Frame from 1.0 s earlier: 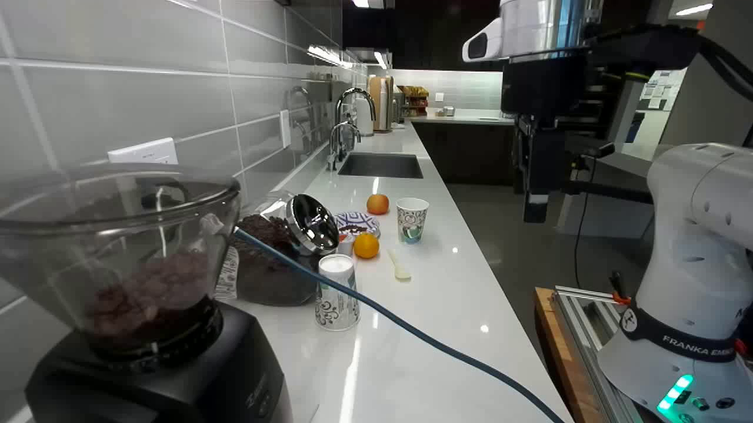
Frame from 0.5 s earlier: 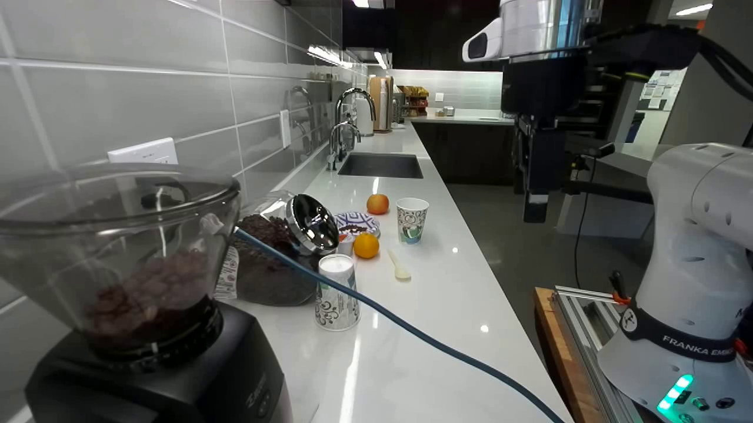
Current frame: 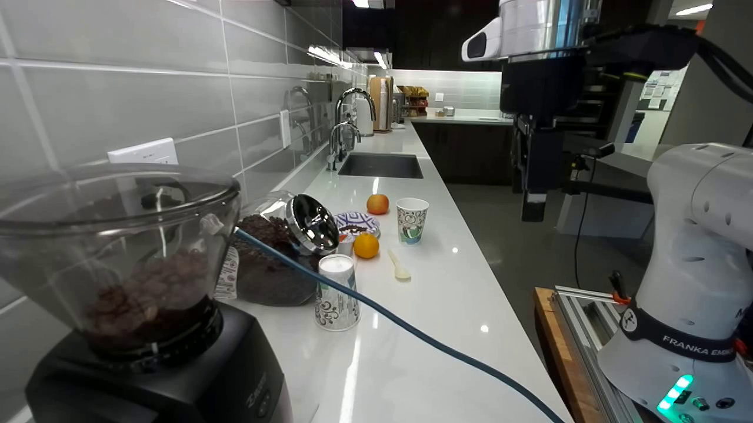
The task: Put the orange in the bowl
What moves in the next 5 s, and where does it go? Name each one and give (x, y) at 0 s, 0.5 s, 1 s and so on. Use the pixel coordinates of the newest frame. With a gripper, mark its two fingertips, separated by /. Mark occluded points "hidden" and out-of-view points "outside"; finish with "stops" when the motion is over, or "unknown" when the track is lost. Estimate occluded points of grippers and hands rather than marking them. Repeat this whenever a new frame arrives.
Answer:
gripper: (521, 192)/(531, 218) (485, 161)/(483, 174) (433, 152)/(421, 158) (406, 185)/(389, 194) (402, 201)/(385, 212) (398, 202)/(382, 214) (395, 210)/(380, 222) (394, 217)/(379, 228) (387, 218)/(372, 229) (381, 228)/(366, 239) (375, 240)/(362, 251)

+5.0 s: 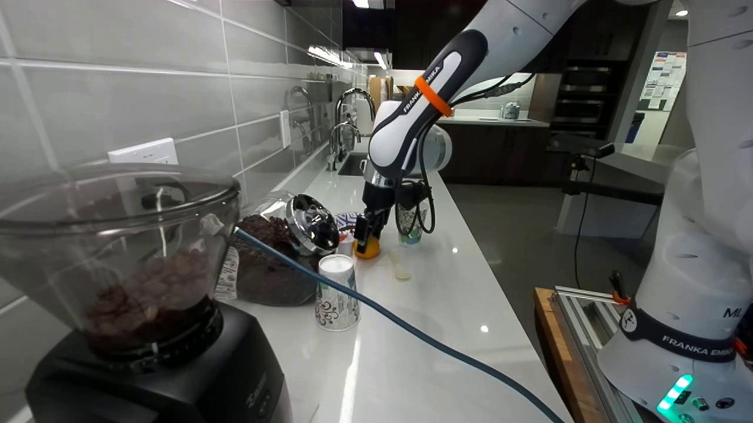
orange: (366, 246) (361, 240) (353, 219) (344, 191) (336, 183) (318, 175) (308, 195) hidden hidden hidden hidden
gripper: (375, 240)/(362, 251) (370, 242)/(359, 249) (362, 216)/(351, 222) (351, 189)/(341, 196) (342, 177)/(332, 184) (323, 171)/(314, 178) (314, 194)/(307, 200) (312, 205)/(305, 212) (311, 203)/(300, 212) (317, 189)/(300, 198) (329, 174)/(309, 184)

